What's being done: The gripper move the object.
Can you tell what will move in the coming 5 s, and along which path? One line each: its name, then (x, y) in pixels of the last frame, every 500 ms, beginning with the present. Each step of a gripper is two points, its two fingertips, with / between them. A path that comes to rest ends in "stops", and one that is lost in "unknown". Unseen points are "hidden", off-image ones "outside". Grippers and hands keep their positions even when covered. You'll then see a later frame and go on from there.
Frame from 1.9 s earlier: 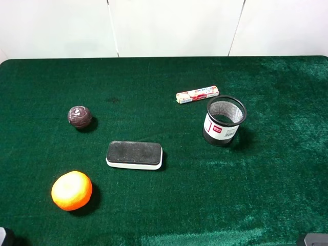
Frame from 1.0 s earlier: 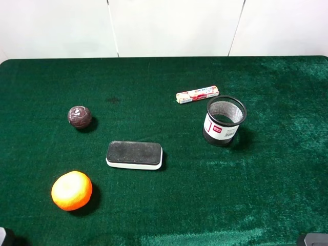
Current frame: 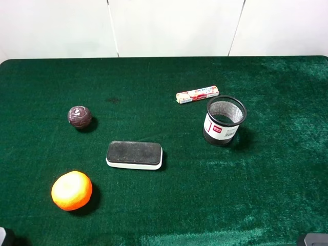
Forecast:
black robot gripper: outside outside outside (0, 136)/(33, 155) (22, 145)/(57, 166) (46, 154)/(83, 178) (64, 162)/(104, 187) (55, 170)/(93, 195) (53, 174)/(90, 199) (53, 176)/(88, 200) (54, 179)/(86, 201)

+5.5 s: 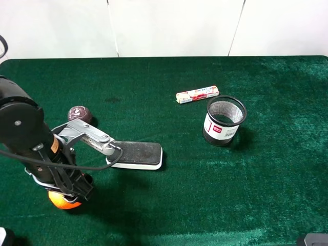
orange fruit: (68, 190) (73, 179) (81, 152) (109, 96) (136, 64) (147, 62) (153, 67) (155, 74) stops
black robot gripper: (55, 182)/(84, 201) (59, 172)/(90, 191) (66, 143)/(99, 161) (95, 88)/(126, 105) (124, 58)/(150, 74) (136, 57)/(159, 71) (143, 63)/(164, 75) (145, 69)/(166, 80) (145, 70)/(167, 81) (142, 66)/(166, 79) (136, 56)/(164, 72)

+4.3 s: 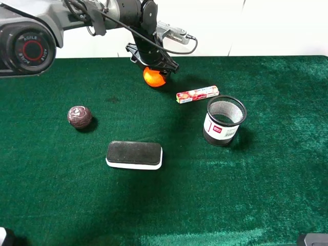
black robot gripper: (144, 69)/(167, 81) (138, 60)/(165, 74) (132, 50)/(163, 67) (126, 40)/(161, 60) (73, 43)/(119, 65) (18, 86)/(52, 108) outside outside outside outside outside

